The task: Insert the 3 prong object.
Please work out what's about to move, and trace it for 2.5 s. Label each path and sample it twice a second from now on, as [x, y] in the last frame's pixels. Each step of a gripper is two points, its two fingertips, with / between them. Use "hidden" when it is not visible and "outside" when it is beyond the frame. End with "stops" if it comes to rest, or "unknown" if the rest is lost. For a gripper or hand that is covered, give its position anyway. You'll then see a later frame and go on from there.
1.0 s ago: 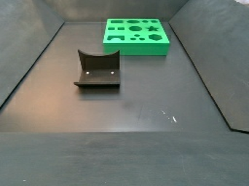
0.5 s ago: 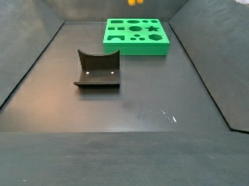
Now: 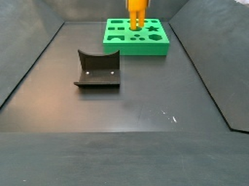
orange three-prong peg: [137, 11] [137, 16] [138, 19] [138, 21] [138, 23] [138, 25]
robot gripper: [127, 9]/[149, 8] [128, 17]/[149, 17] [128, 20]/[149, 21] [129, 20]/[149, 23] [129, 23]/[148, 26] [130, 26]/[148, 30]

